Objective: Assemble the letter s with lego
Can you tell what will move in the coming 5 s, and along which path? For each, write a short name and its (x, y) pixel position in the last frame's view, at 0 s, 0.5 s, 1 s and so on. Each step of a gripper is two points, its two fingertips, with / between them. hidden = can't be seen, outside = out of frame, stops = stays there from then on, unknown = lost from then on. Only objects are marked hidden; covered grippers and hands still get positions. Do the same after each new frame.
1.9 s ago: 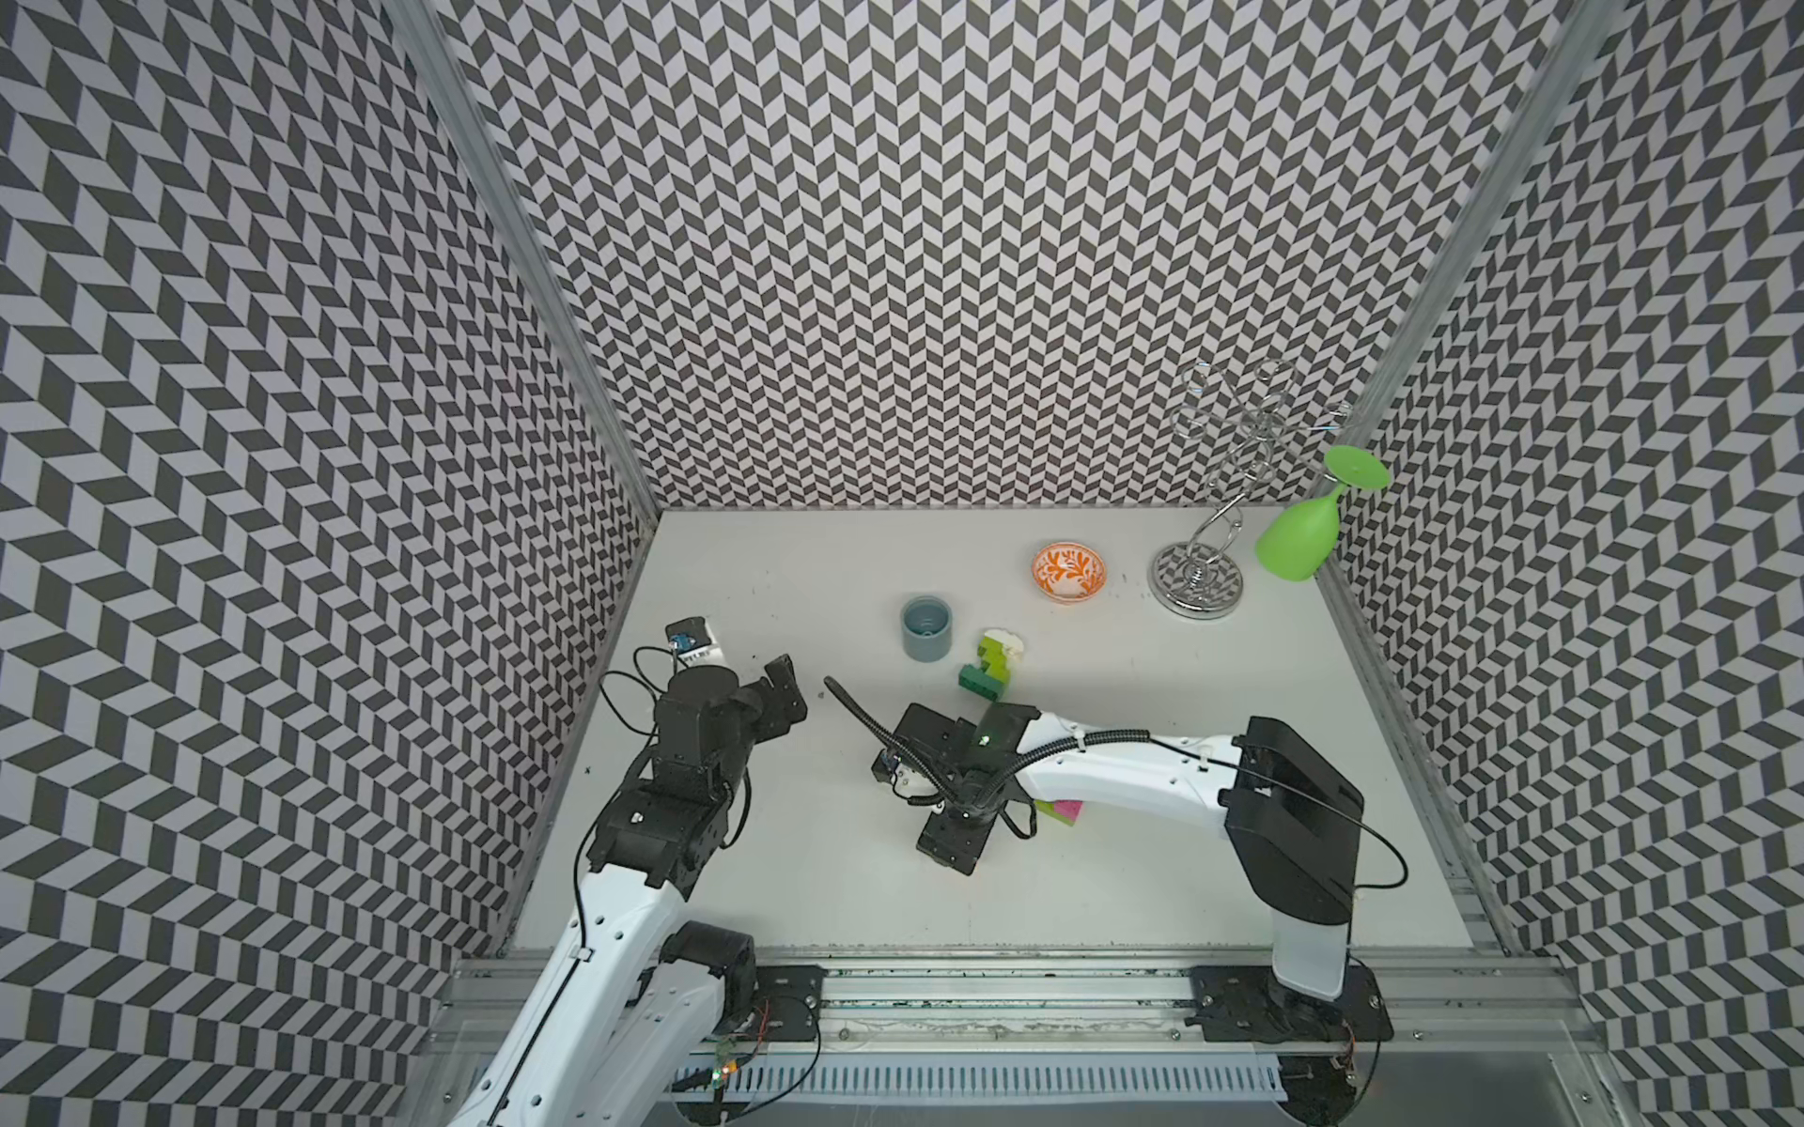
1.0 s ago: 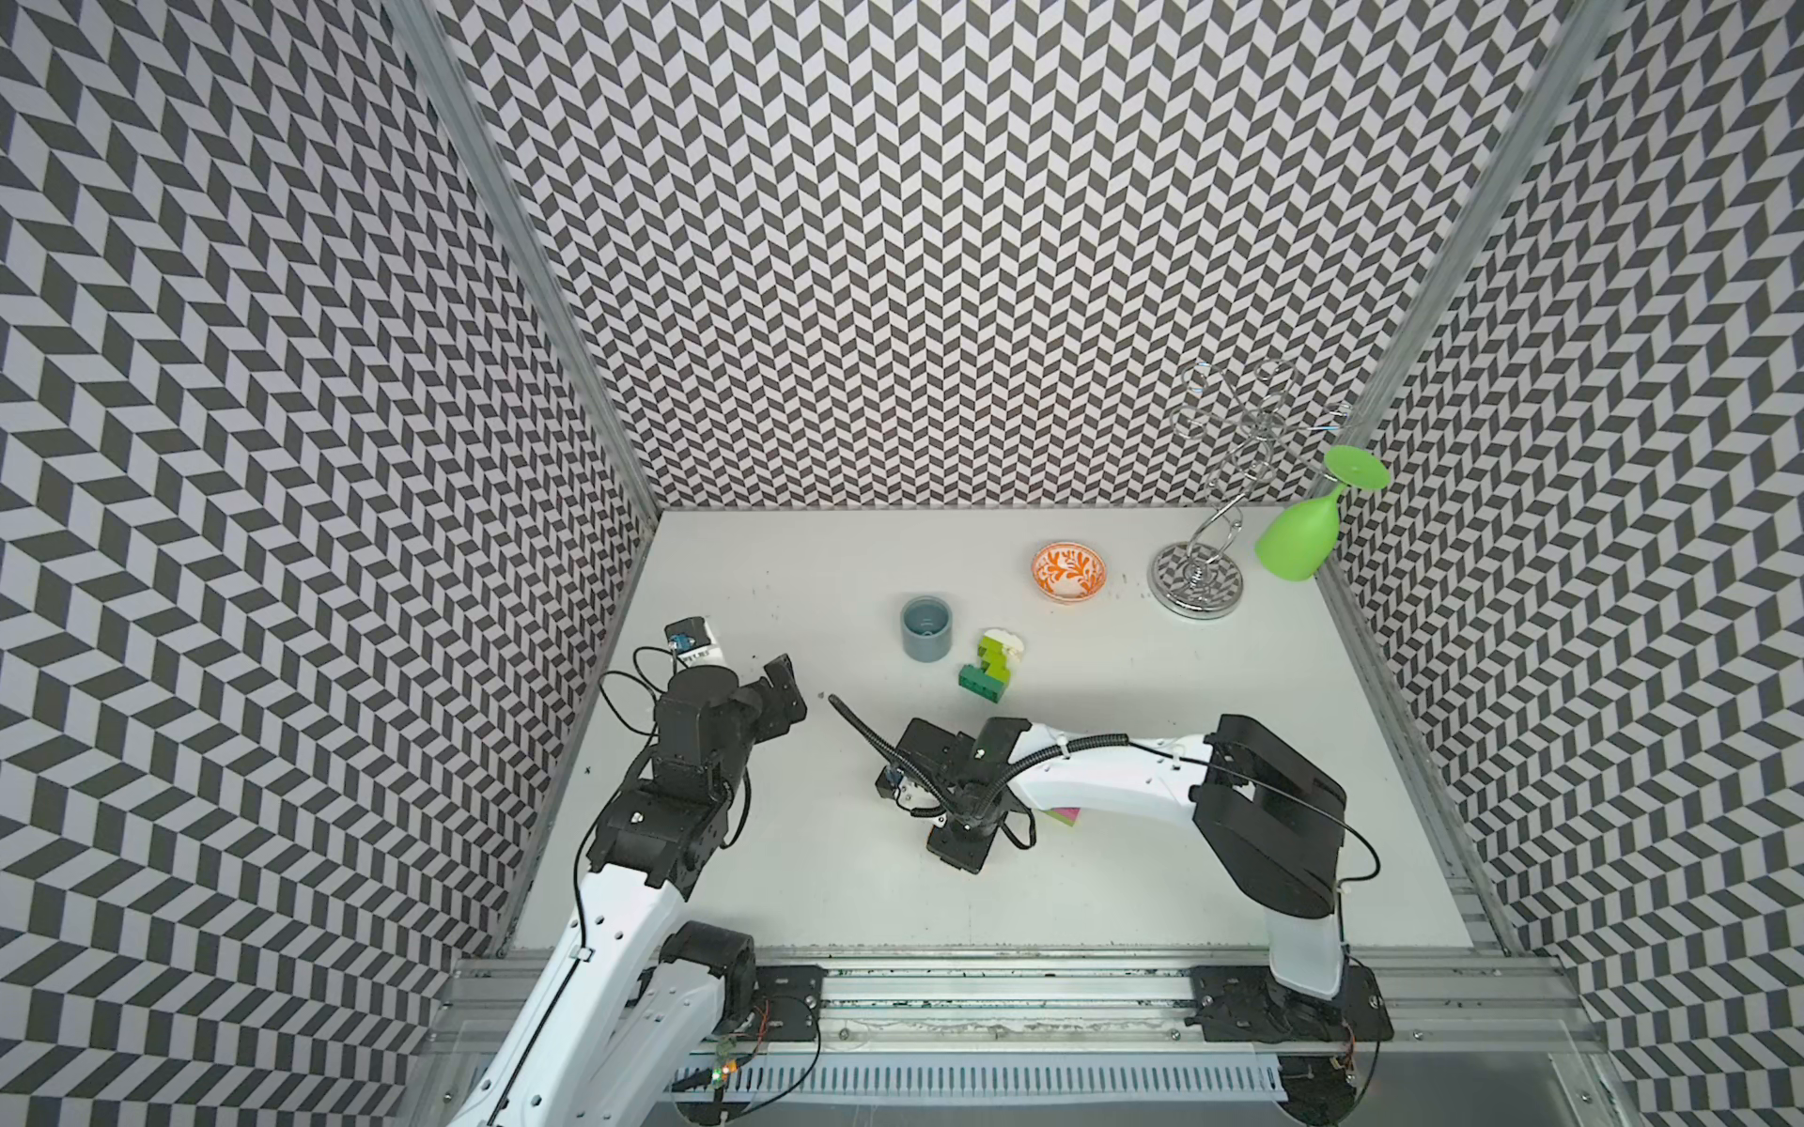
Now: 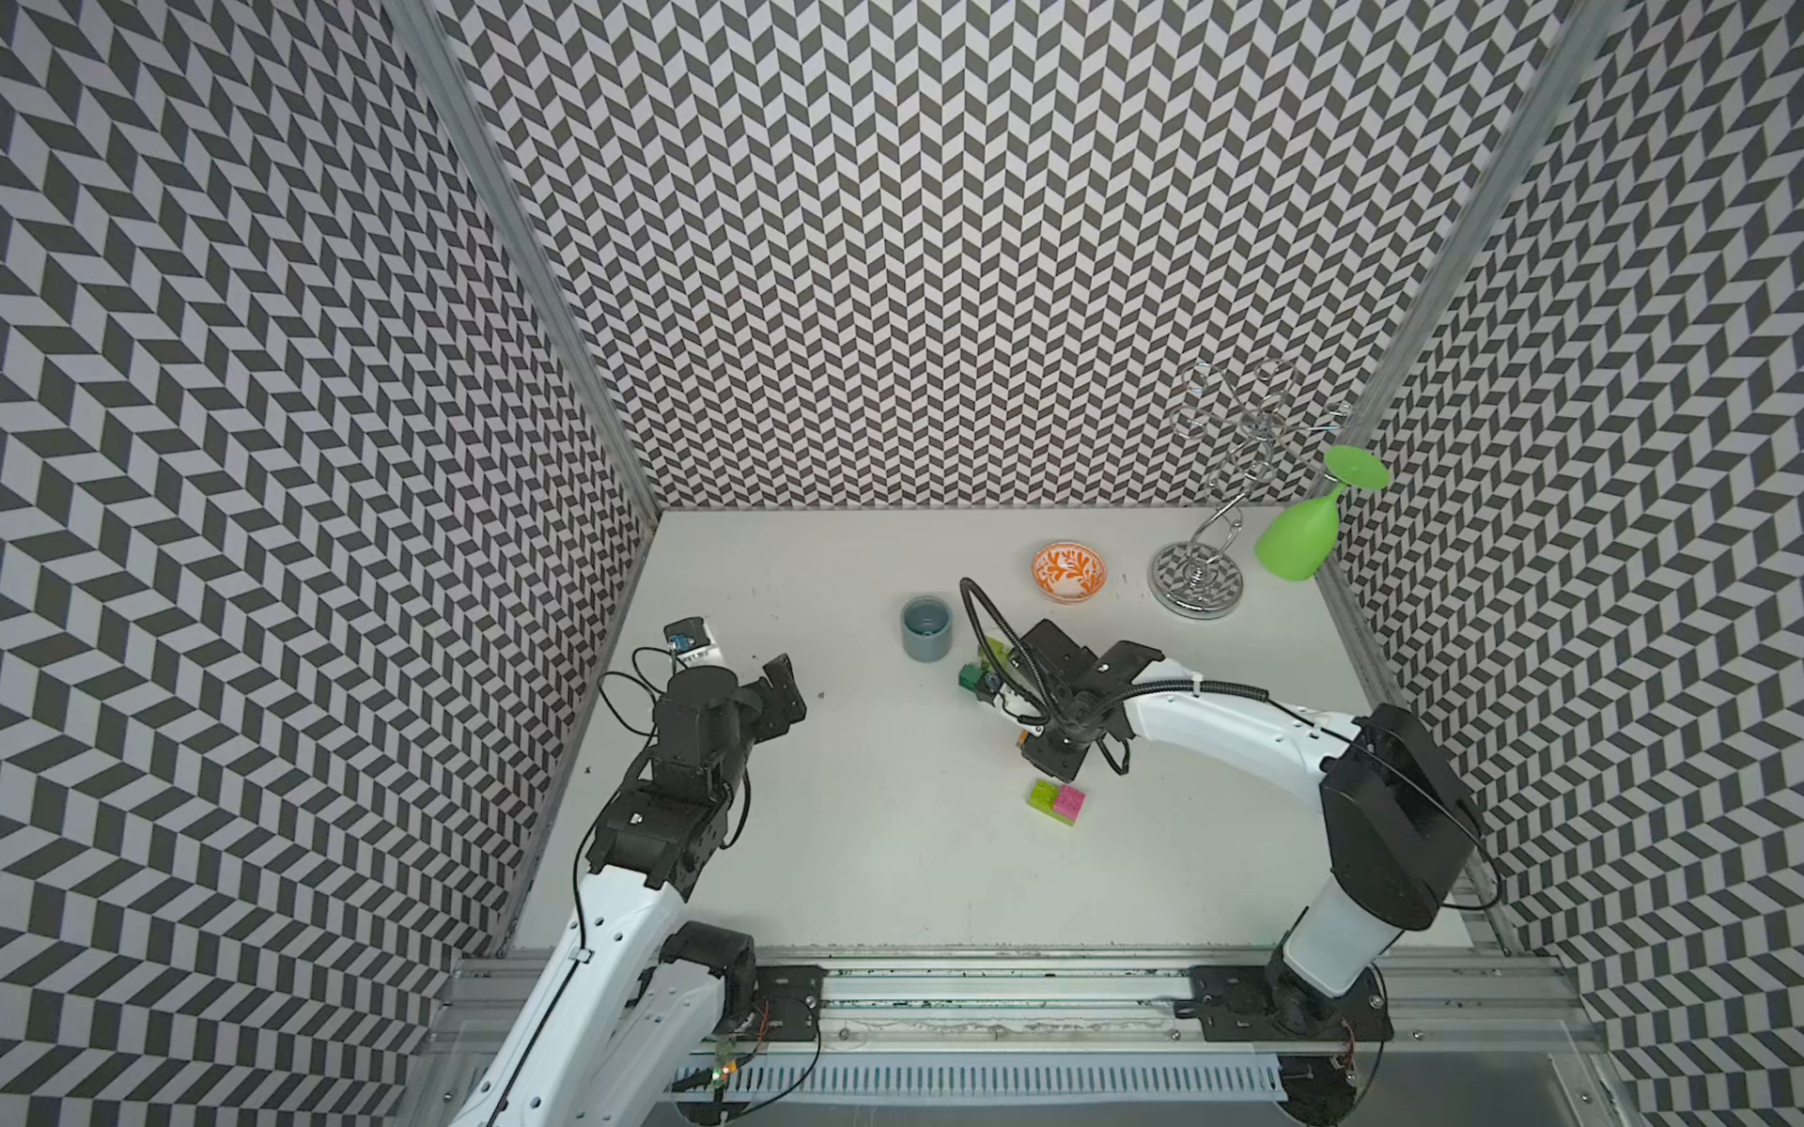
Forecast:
orange lego piece: (1037, 749) (1057, 766) (1060, 778) (1059, 780) (1058, 782) (1050, 781) (1028, 774) (1000, 758) (978, 740) stops
lime and pink lego piece: (1057, 803) (1057, 803) (1057, 803) (1057, 803) (1057, 803) (1050, 800) (1028, 791) (1000, 776) (978, 761) stops
robot's right gripper: (1035, 763)/(1044, 743) (1058, 782)/(1066, 761) (1060, 794)/(1068, 774) (1060, 806)/(1068, 786) (1057, 805)/(1065, 785) (1052, 806)/(1060, 786) (1045, 807)/(1053, 786) (990, 763)/(993, 741) (977, 788)/(980, 723) (1007, 758)/(1033, 685) (999, 803)/(1033, 736)

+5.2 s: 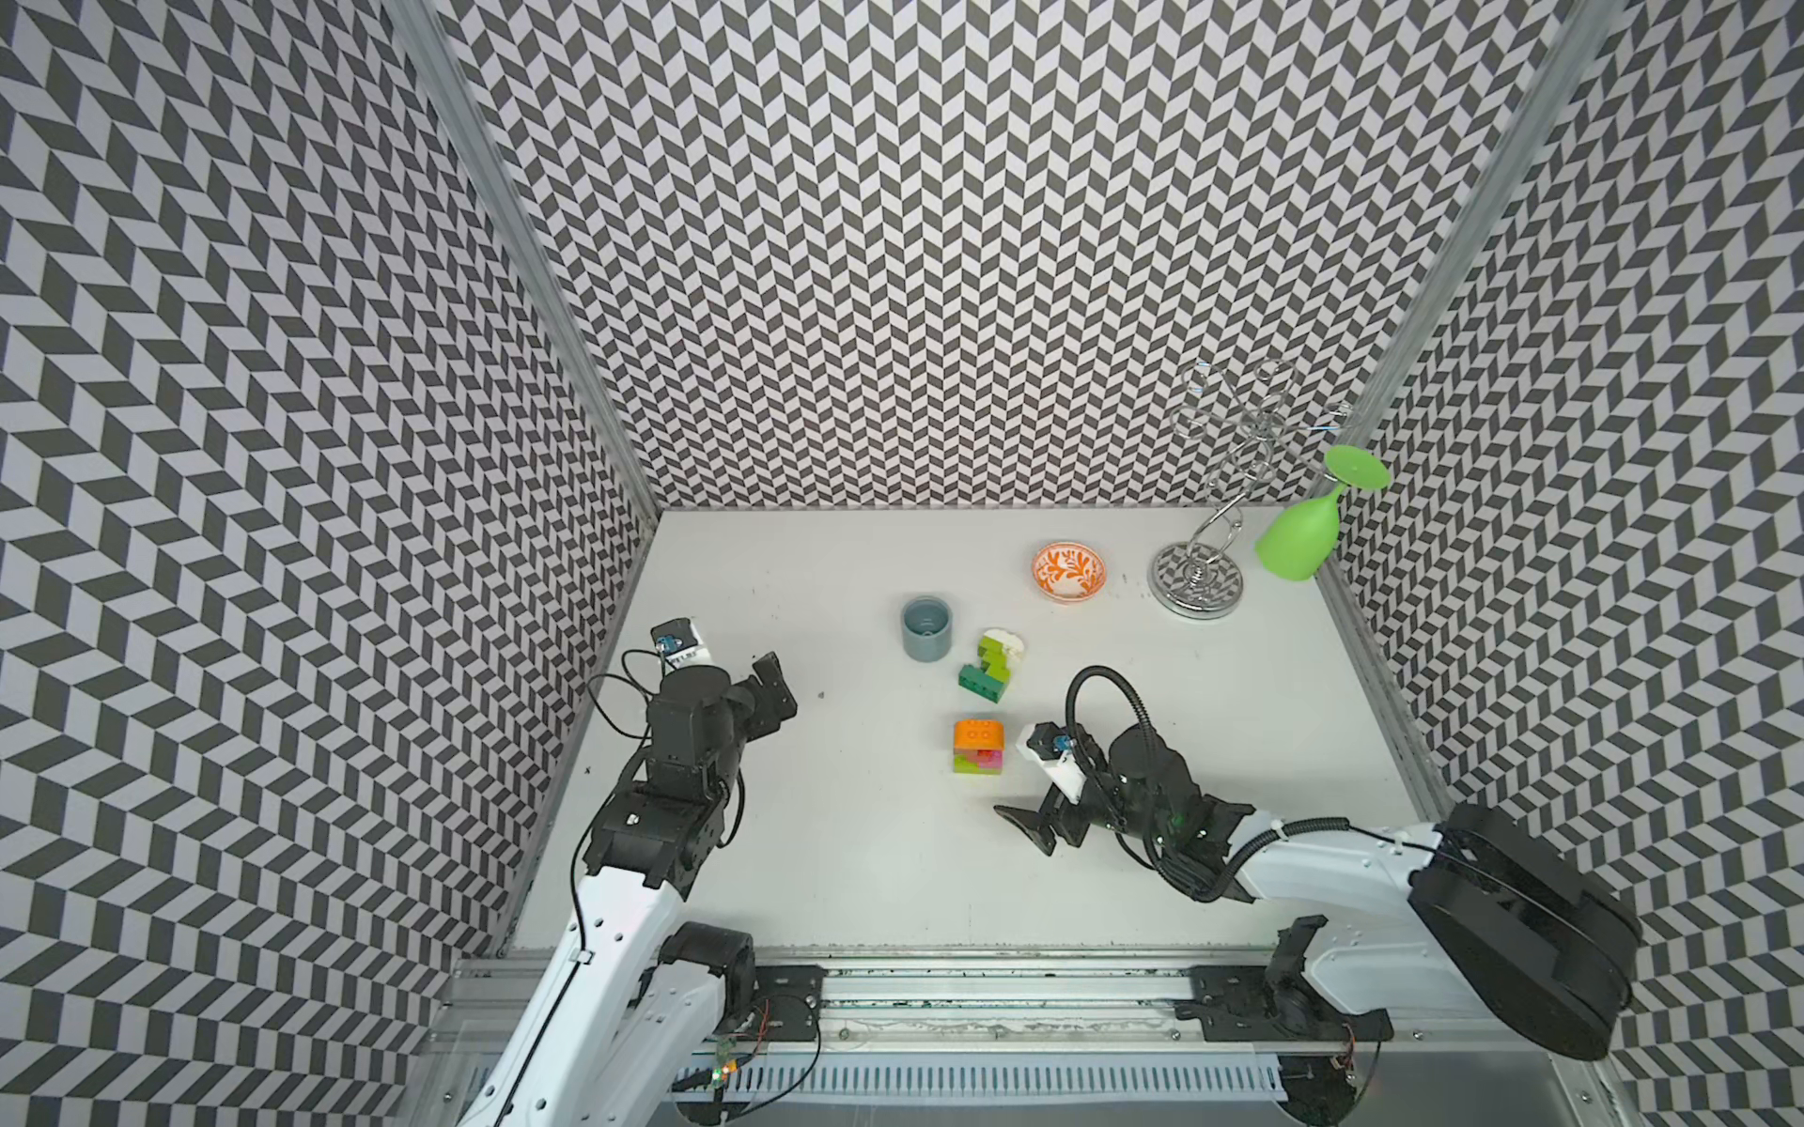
orange lego piece: (978, 738) (978, 738) (976, 740) (969, 748) (964, 748) (967, 728) (1011, 701) (1054, 674) stops
lime and pink lego piece: (978, 761) (978, 761) (976, 764) (968, 773) (961, 772) (964, 758) (1005, 737) (1046, 716) (1055, 712) stops
robot's right gripper: (995, 810)/(1028, 744) (990, 813)/(1020, 747) (971, 797)/(993, 742) (974, 801)/(986, 766) (974, 789)/(981, 769) (959, 767)/(964, 748) (1046, 720)/(1053, 717) (1060, 716)/(1067, 720) (1066, 703)/(1076, 710) (1100, 641)/(1145, 638) (1189, 699)/(1262, 696)

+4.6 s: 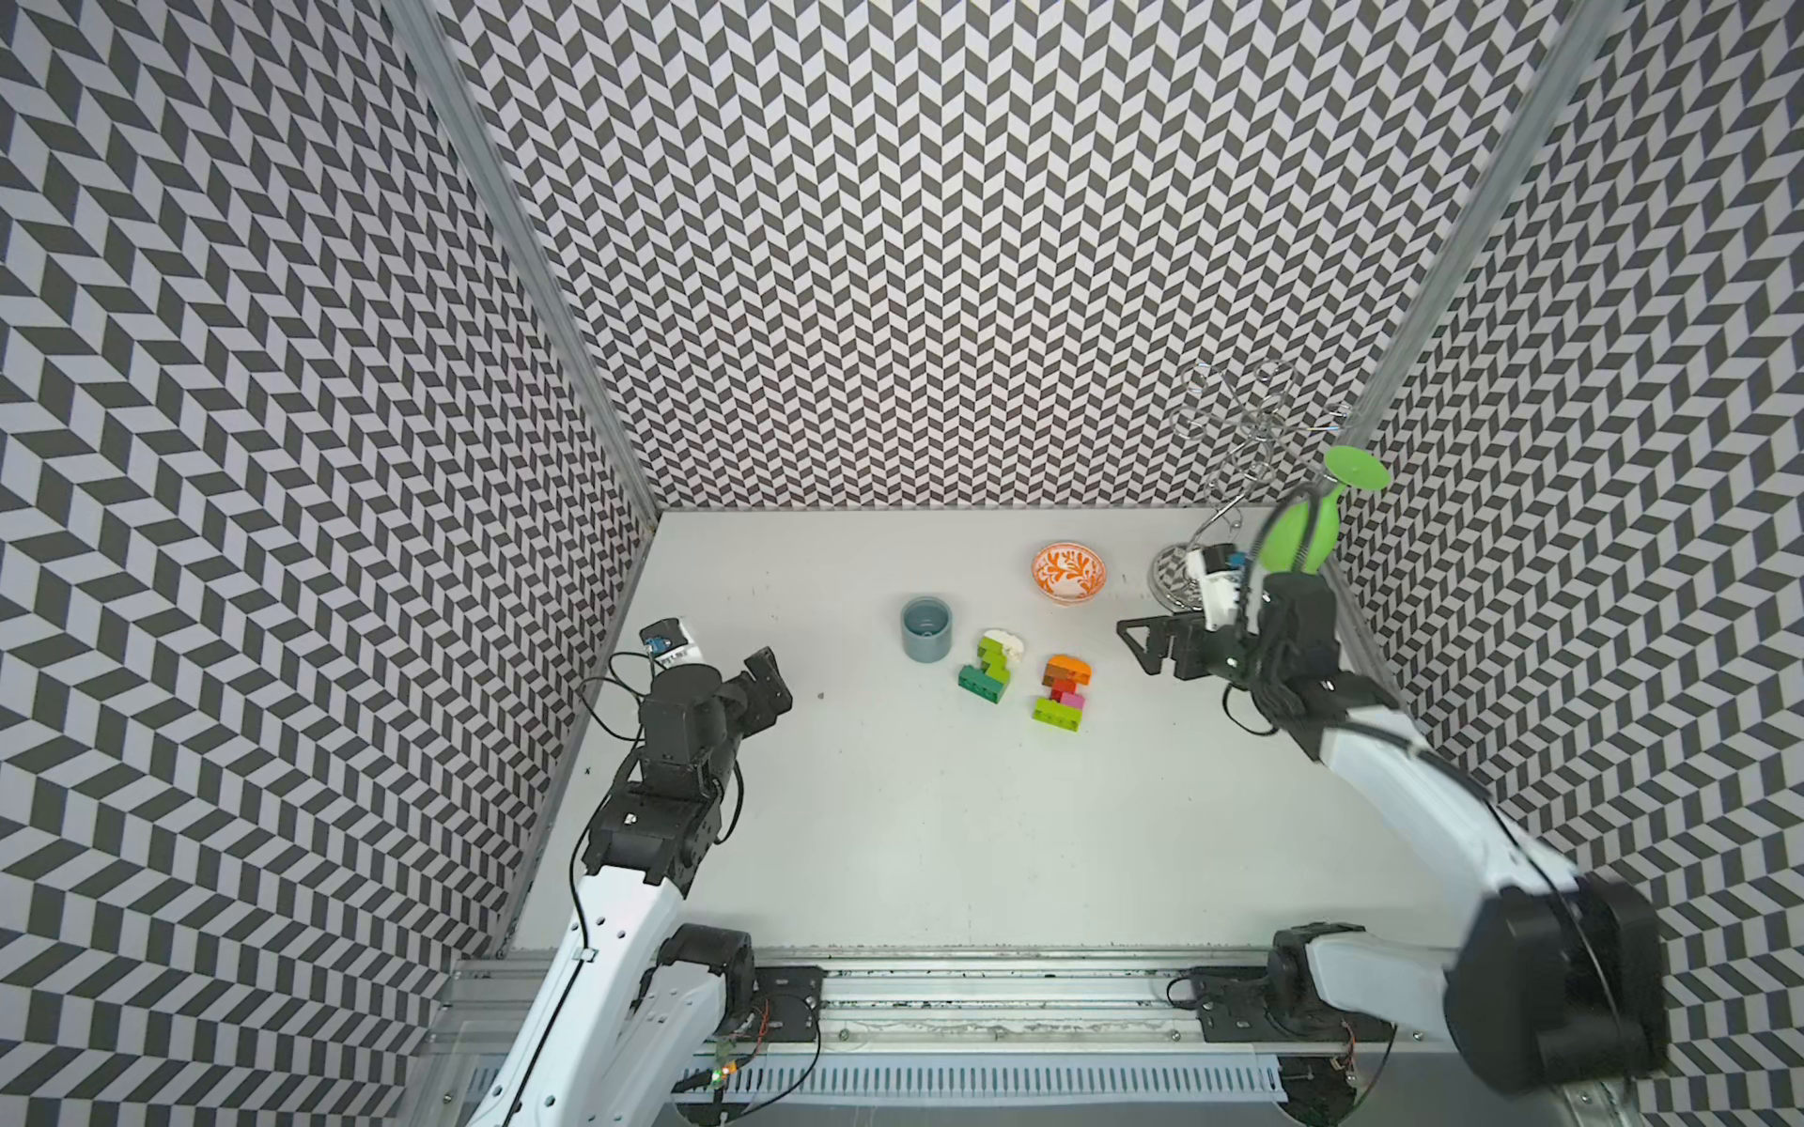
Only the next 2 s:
robot's left gripper: (706, 681)/(769, 652) (731, 685)/(795, 658) (641, 720)/(704, 675) (672, 704)/(738, 677) (702, 652)/(773, 638)
robot's right gripper: (1120, 627)/(1172, 619) (1191, 692)/(1264, 690) (1187, 649)/(1258, 649) stops

